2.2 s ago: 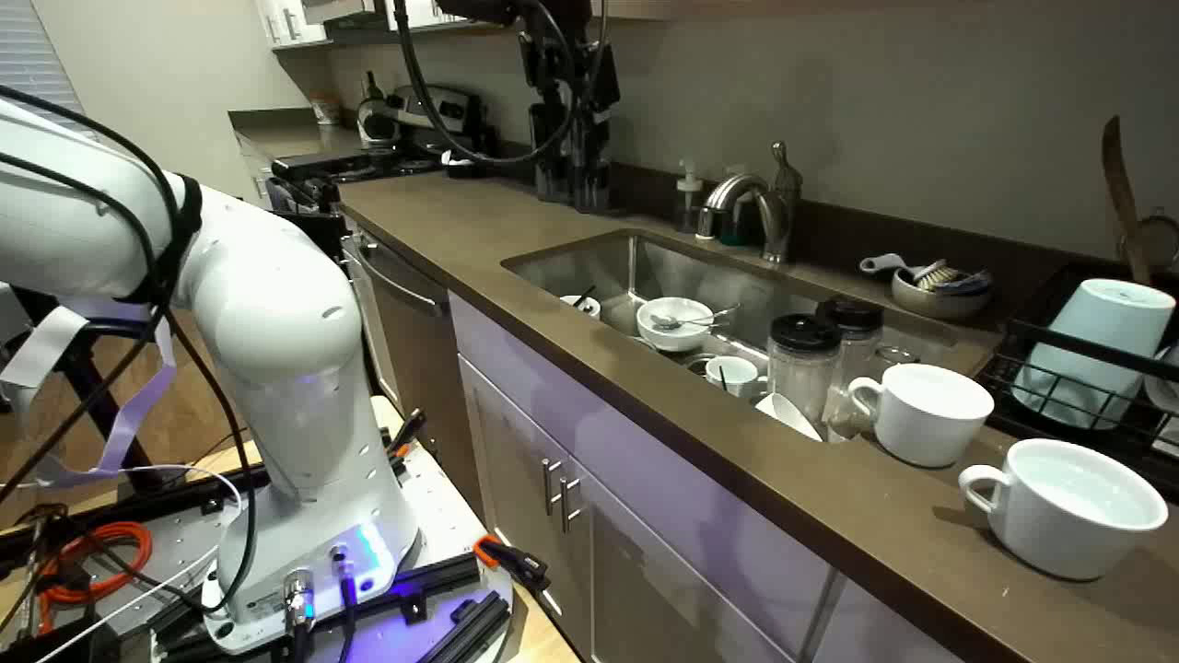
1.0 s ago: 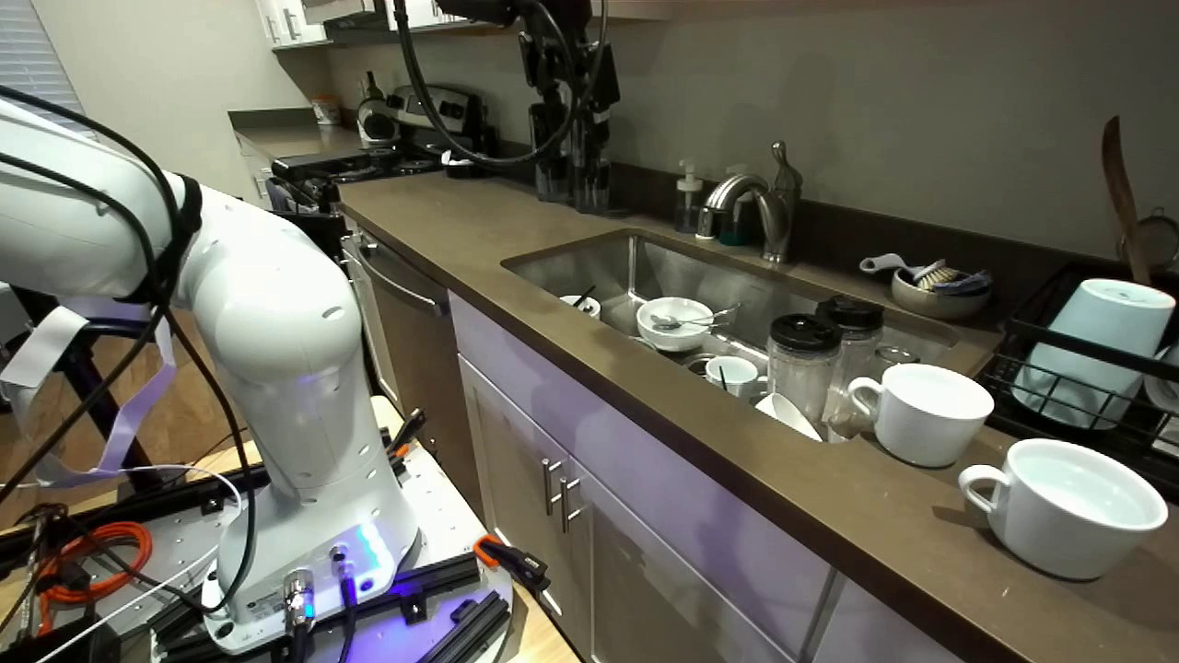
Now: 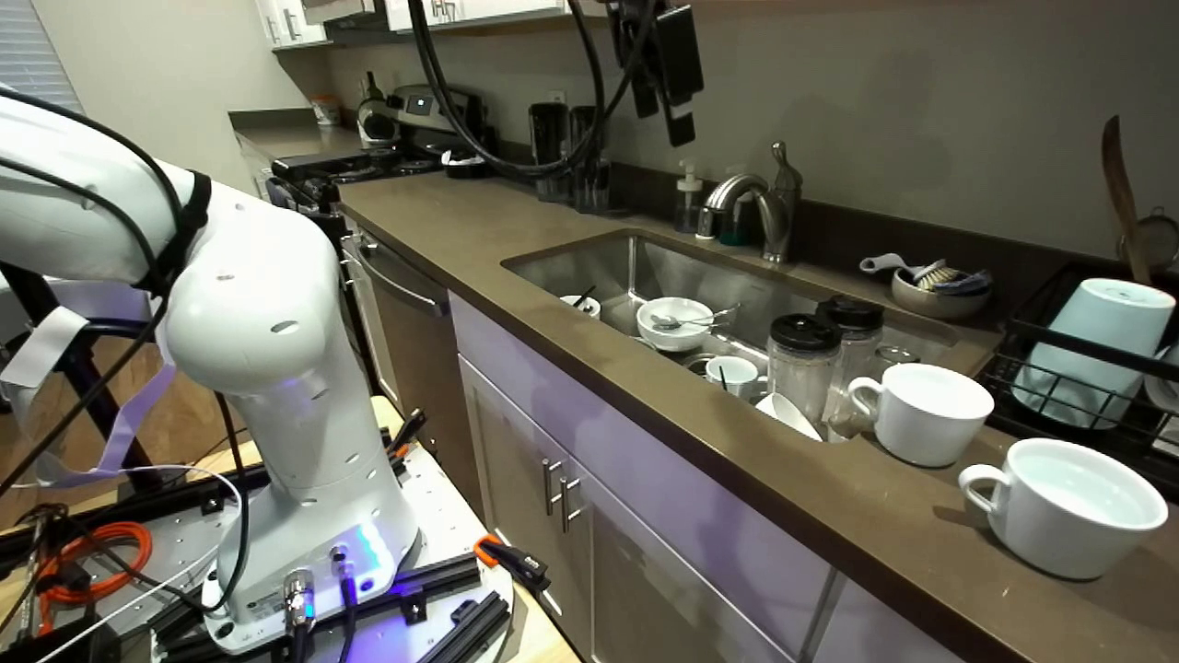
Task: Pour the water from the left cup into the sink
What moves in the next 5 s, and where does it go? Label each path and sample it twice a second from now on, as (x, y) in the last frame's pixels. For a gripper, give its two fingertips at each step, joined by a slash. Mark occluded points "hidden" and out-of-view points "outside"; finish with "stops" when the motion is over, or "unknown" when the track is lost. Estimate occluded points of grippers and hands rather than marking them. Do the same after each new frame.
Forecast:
gripper: (683, 143)/(653, 118) (731, 188)/(708, 167) (769, 233)/(753, 203) (832, 271)/(813, 235) (827, 326)/(811, 289) (822, 338)/(808, 301) (823, 377)/(810, 337) (858, 410)/(844, 369) (871, 413)/(861, 371) (863, 426)/(859, 385) (864, 434)/(862, 408)

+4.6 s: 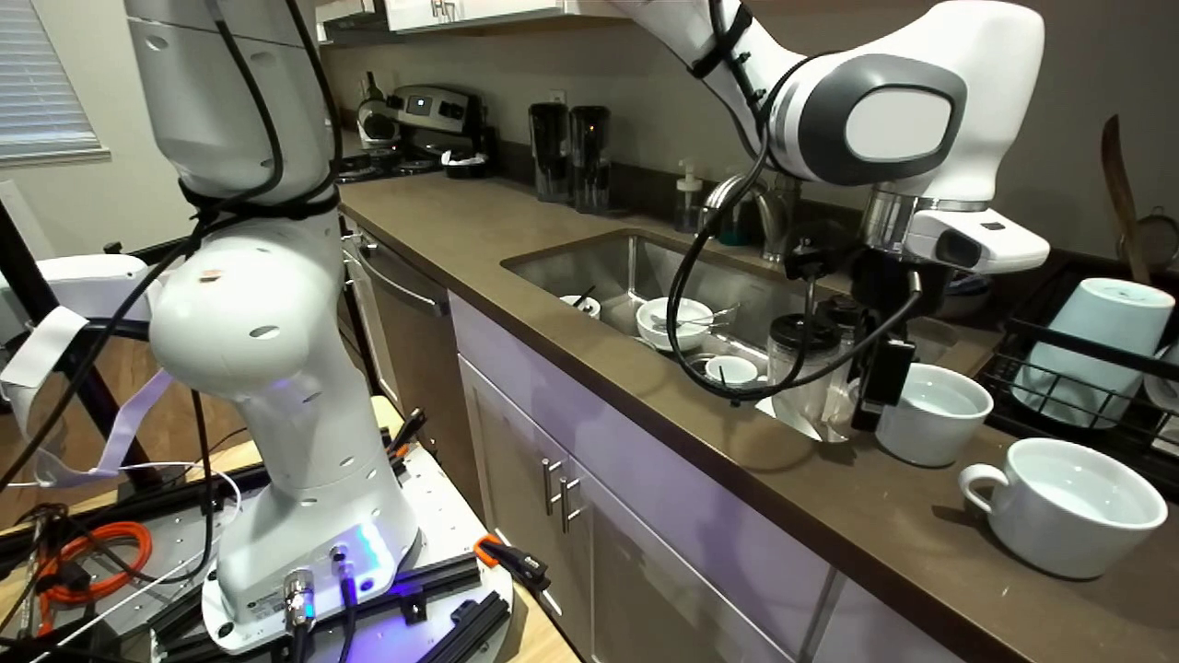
white ceramic cup: (927, 413) (930, 414) (935, 417) (937, 415) (940, 399) (941, 372) (881, 352) (820, 329) (764, 304) stops
gripper: (863, 429)/(859, 388) (864, 432)/(862, 410) (867, 425)/(866, 417) (865, 424)/(865, 416) (872, 411)/(871, 404) (875, 390)/(873, 382) (828, 377)/(827, 370) (765, 349)/(763, 344) (726, 326)/(724, 323) stops

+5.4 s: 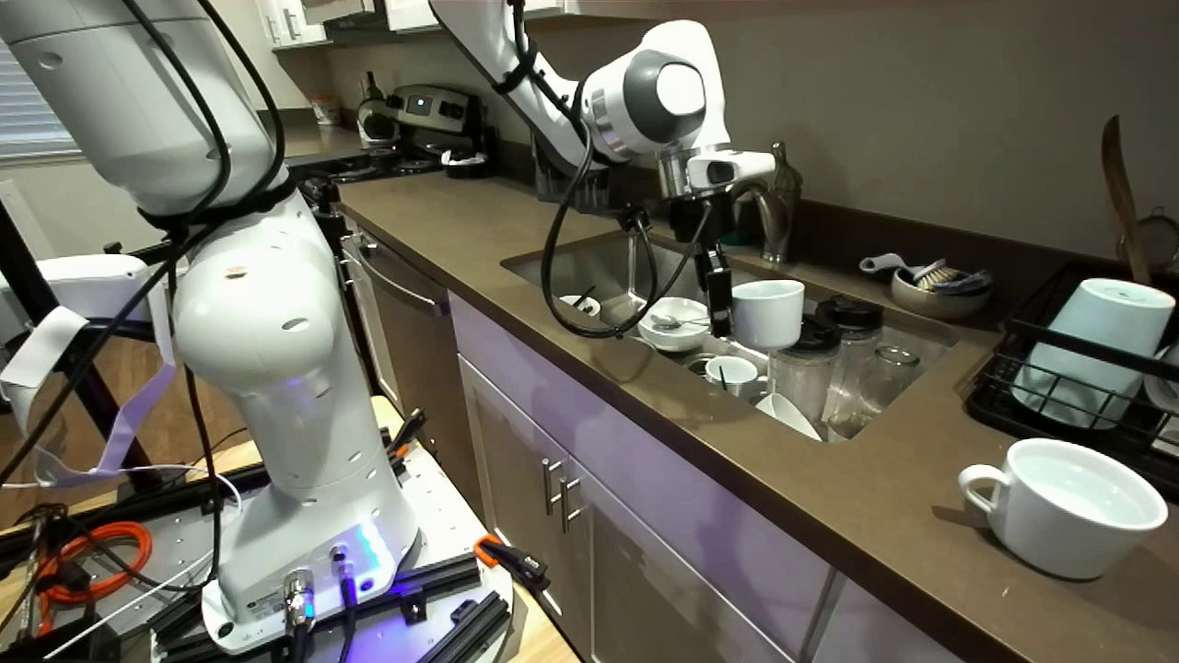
white ceramic cup: (763, 313) (770, 303) (749, 290) (725, 288) (708, 292) (686, 297) (656, 304) (658, 306) (662, 299) (671, 273) (674, 258)
gripper: (725, 336)/(723, 334) (737, 330)/(735, 329) (716, 314)/(713, 315) (691, 309)/(687, 310) (681, 309)/(676, 312) (659, 313)/(653, 316) (636, 318)/(629, 322) (637, 319)/(630, 323) (641, 313)/(634, 318) (660, 271)/(653, 278) (676, 244)/(668, 253)

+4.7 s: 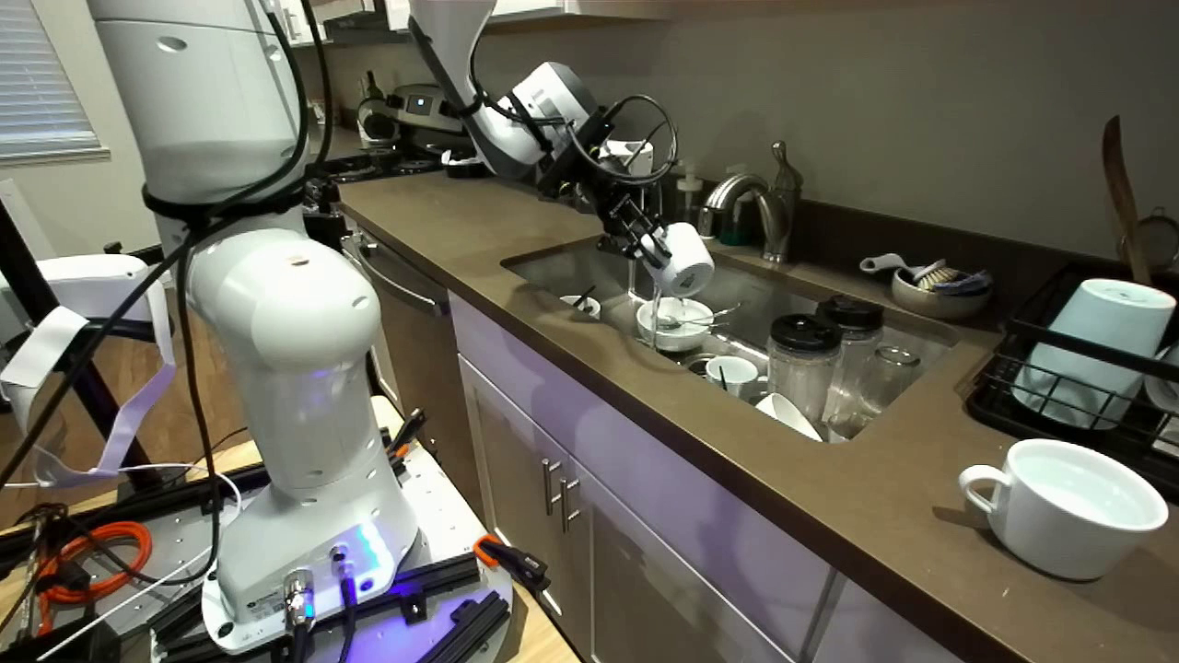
white ceramic cup: (674, 260) (674, 256) (664, 246) (664, 230) (666, 228) (660, 242) (645, 258) (622, 256) (600, 245) (585, 233) (575, 225)
gripper: (670, 254)/(662, 262) (675, 239)/(667, 247) (661, 222)/(654, 231) (656, 202)/(649, 211) (659, 192)/(653, 201) (657, 220)/(650, 228) (647, 249)/(639, 256) (626, 254)/(619, 260) (602, 247)/(596, 253) (593, 239)/(586, 244) (582, 236)/(575, 239)

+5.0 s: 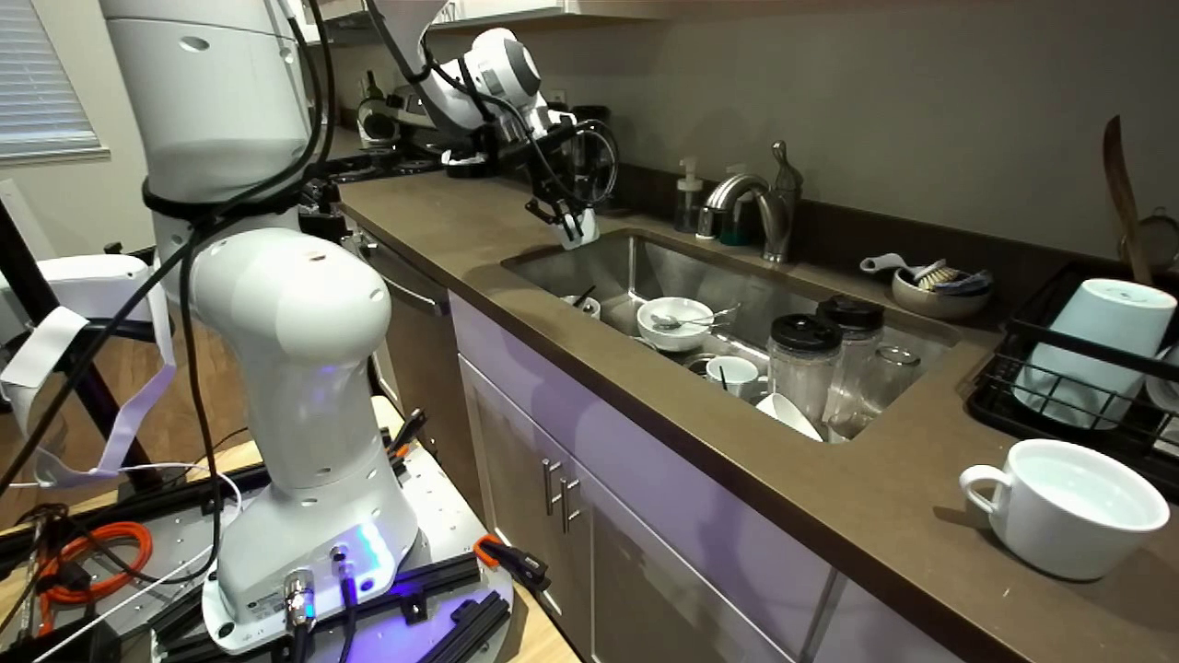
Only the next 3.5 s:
white ceramic cup: (575, 225) (556, 221) (538, 224) (526, 224) (518, 223) stops
gripper: (582, 236)/(575, 239) (563, 233)/(556, 236) (544, 233)/(537, 236) (532, 237)/(526, 239) (526, 235)/(519, 237) (522, 235)/(515, 236) (532, 230)/(508, 232) (547, 221)/(507, 225)

